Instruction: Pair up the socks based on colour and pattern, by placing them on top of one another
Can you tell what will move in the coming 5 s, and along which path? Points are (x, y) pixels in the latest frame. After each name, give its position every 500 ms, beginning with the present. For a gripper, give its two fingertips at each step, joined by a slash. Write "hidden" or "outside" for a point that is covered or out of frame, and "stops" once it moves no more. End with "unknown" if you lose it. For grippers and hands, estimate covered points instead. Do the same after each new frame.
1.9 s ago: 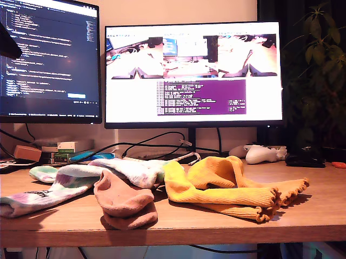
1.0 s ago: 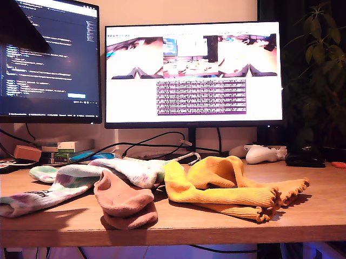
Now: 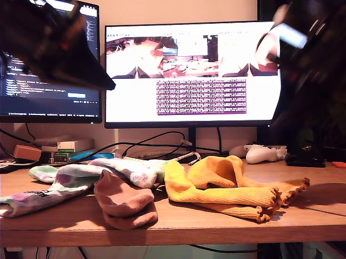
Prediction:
yellow ribbed sock: (241, 178) (241, 178) (254, 182) (274, 187) (291, 191) (292, 191) (292, 191) (292, 191) (295, 194) (292, 193) (290, 191)
tie-dye sock: (77, 183) (77, 183) (77, 183) (77, 183) (77, 183) (77, 183) (77, 184) (73, 184) (62, 166) (52, 163) (41, 159)
left gripper: (112, 90)/(116, 85) (121, 107)/(124, 102) (121, 114)/(125, 110) (111, 113)/(114, 109) (106, 135)/(109, 131) (78, 165)/(83, 161) (64, 185)/(84, 186) (68, 181)/(73, 179) (64, 145)/(69, 142) (47, 141)/(52, 138) (30, 137)/(35, 135)
right gripper: (269, 129)/(273, 132) (265, 173)/(270, 175) (285, 193)/(292, 196) (309, 199)/(316, 202) (323, 184)/(330, 186) (306, 162)/(310, 164) (288, 154)/(291, 156) (272, 144)/(280, 146) (258, 182)/(264, 185) (242, 165)/(247, 168) (225, 149)/(230, 151)

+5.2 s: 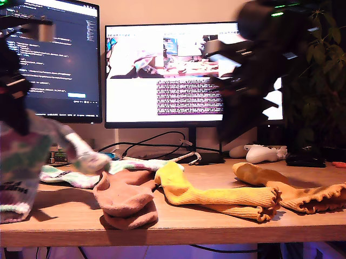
yellow ribbed sock: (217, 196) (217, 196) (210, 193) (227, 188) (268, 158) (287, 152) (304, 136) (320, 120) (307, 139) (287, 167) (294, 165)
right gripper: (219, 142)/(224, 144) (181, 167)/(198, 170) (173, 185)/(189, 187) (200, 162)/(205, 163) (243, 119)/(247, 119) (271, 115)/(276, 115) (287, 106)/(292, 106) (304, 96)/(308, 97) (289, 118)/(293, 118) (266, 154)/(270, 155) (272, 151)/(277, 152)

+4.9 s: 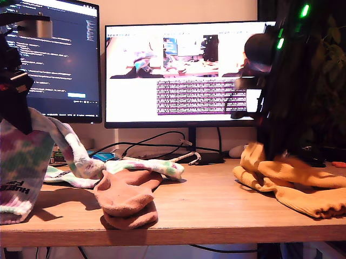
yellow ribbed sock: (290, 170) (310, 145) (329, 94) (321, 107) (314, 132) (296, 159) (293, 164) (290, 169) (287, 174) stops
tie-dye sock: (39, 159) (39, 159) (40, 159) (40, 159) (35, 159) (32, 159) (33, 159) (34, 159) (34, 159) (31, 160) (26, 160)
left gripper: (28, 135)/(32, 132) (28, 134)/(32, 132) (29, 134)/(34, 132) (29, 134)/(34, 132) (24, 133)/(29, 130) (22, 132)/(27, 129) (22, 133)/(27, 129) (23, 133)/(28, 130) (24, 134)/(29, 131) (20, 133)/(25, 131) (14, 133)/(19, 131)
right gripper: (267, 161)/(272, 161) (291, 114)/(295, 114) (318, 69)/(323, 69) (303, 73)/(308, 74) (292, 94)/(296, 94) (263, 137)/(267, 137) (257, 132)/(267, 133) (251, 128)/(266, 128) (245, 123)/(265, 124) (199, 106)/(206, 107) (143, 147)/(147, 147)

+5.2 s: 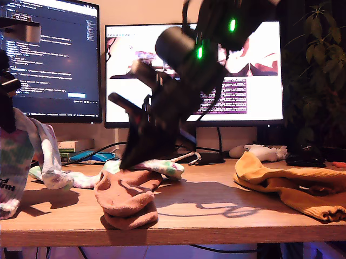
tie-dye sock: (24, 160) (25, 160) (25, 159) (28, 158) (41, 155) (56, 155) (61, 150) (65, 145) (68, 149) (84, 154) (108, 158)
tie-dye sock: (108, 172) (125, 173) (141, 173) (155, 174) stops
dusty pink socks: (126, 199) (165, 196) (203, 194) (234, 192) (238, 193) stops
left gripper: (11, 133)/(16, 131) (12, 133)/(16, 130) (12, 132)/(17, 129) (17, 131)/(22, 129) (37, 128)/(42, 125) (52, 120)/(56, 117) (58, 113)/(62, 109) (63, 105)/(67, 101) (61, 107)/(66, 103) (58, 110)/(65, 105) (56, 112)/(66, 105)
right gripper: (120, 168)/(124, 169) (154, 172)/(160, 173) (189, 176)/(195, 177) (216, 171)/(223, 173) (196, 134)/(204, 135) (101, 97)/(116, 100) (96, 114)/(106, 116) (91, 130)/(97, 132) (114, 140)/(118, 141) (130, 123)/(135, 125) (137, 91)/(143, 92)

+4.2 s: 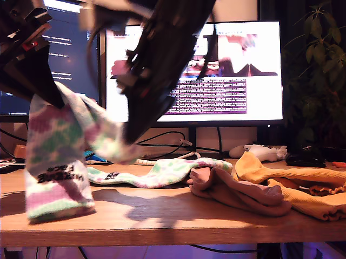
tie-dye sock: (69, 151) (93, 155) (117, 159) (130, 174) (142, 182) (145, 182) (146, 182) (146, 182) (145, 183) (136, 182) (124, 182)
tie-dye sock: (156, 174) (156, 174) (156, 174) (156, 174) (156, 174) (156, 174) (156, 174) (156, 174) (155, 174) (146, 169) (130, 167)
dusty pink socks: (238, 193) (238, 193) (238, 193) (238, 193) (238, 193) (238, 193) (238, 193) (238, 193) (237, 193) (232, 191) (219, 188)
left gripper: (60, 109)/(64, 105) (57, 111)/(65, 105) (55, 113)/(67, 105) (52, 114)/(66, 106) (53, 113)/(67, 105) (73, 130)/(88, 126) (83, 155)/(102, 152) (80, 168)/(98, 166) (83, 176)/(91, 176) (80, 160)/(85, 159) (65, 156)/(69, 156)
right gripper: (125, 143)/(130, 144) (133, 110)/(138, 111) (140, 78)/(146, 79) (151, 93)/(155, 93) (173, 108)/(184, 116) (182, 98)/(196, 100) (191, 62)/(208, 65) (194, 39)/(212, 43) (195, 36)/(213, 39) (192, 34)/(210, 38) (154, 101)/(173, 104)

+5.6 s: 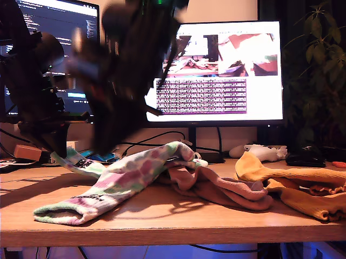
tie-dye sock: (121, 182) (121, 182) (120, 184) (116, 186) (111, 188) (108, 189) (103, 191) (104, 191) (101, 190) (96, 189) (92, 188)
tie-dye sock: (126, 168) (126, 168) (122, 151) (113, 140) (94, 136) (64, 125) (60, 125) (61, 125) (63, 125) (65, 125) (67, 125)
dusty pink socks: (216, 188) (216, 188) (212, 186) (206, 183) (198, 181) (196, 180) stops
left gripper: (62, 158)/(67, 158) (63, 159)/(67, 158) (66, 122)/(70, 121) (64, 98)/(69, 97) (55, 88)/(60, 87) (49, 66)/(54, 65) (48, 69)/(53, 68) (50, 69)/(54, 68) (52, 70)/(56, 69) (53, 70)/(58, 69) (55, 70)/(59, 69)
right gripper: (91, 152)/(103, 155) (105, 166)/(109, 167) (106, 183)/(112, 184) (105, 194)/(112, 195) (102, 195)/(109, 196) (94, 195)/(100, 196) (65, 195)/(70, 197) (91, 195)/(96, 196) (100, 188)/(106, 189) (98, 177)/(103, 178) (96, 165)/(101, 166)

